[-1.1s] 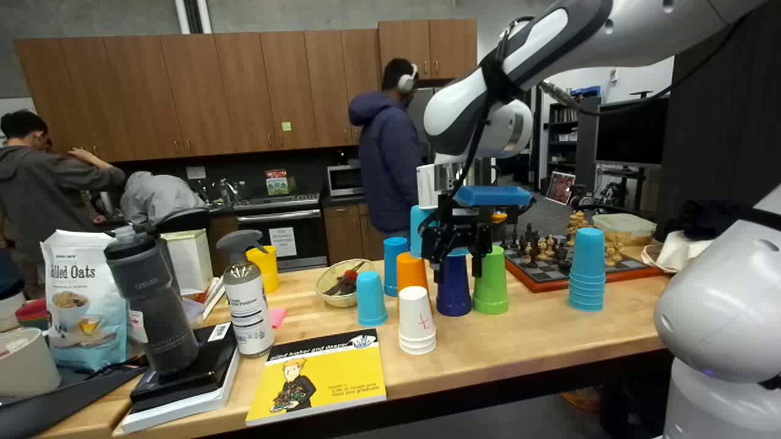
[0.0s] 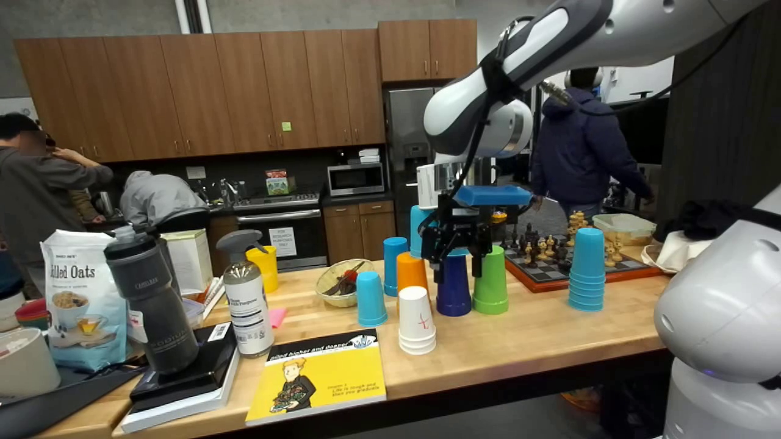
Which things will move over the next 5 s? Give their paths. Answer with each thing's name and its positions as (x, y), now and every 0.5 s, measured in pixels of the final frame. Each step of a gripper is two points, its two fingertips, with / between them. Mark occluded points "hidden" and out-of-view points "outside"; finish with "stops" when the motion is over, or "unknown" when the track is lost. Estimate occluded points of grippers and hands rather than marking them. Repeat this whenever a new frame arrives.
white cup: (431, 187) (436, 190) (441, 193) (433, 250) (426, 310) stops
robot gripper: (438, 283)/(477, 277) (446, 277)/(484, 272) (453, 271)/(491, 267) (457, 270)/(495, 266) (457, 274)/(495, 271) (455, 277)/(492, 273) (459, 262)/(497, 260) (461, 245)/(498, 246) (453, 235)/(487, 240) (435, 236)/(469, 235) (425, 232)/(459, 229)

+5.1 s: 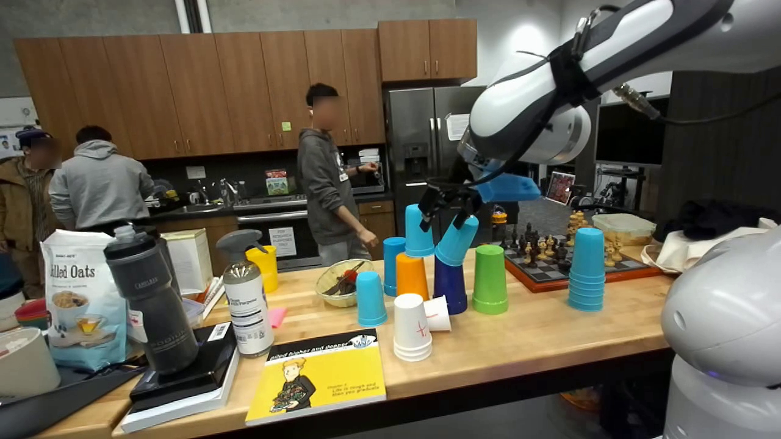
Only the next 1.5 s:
robot gripper: (423, 230)/(456, 227) (431, 217)/(464, 216) (438, 203)/(471, 206) (444, 190)/(478, 196)

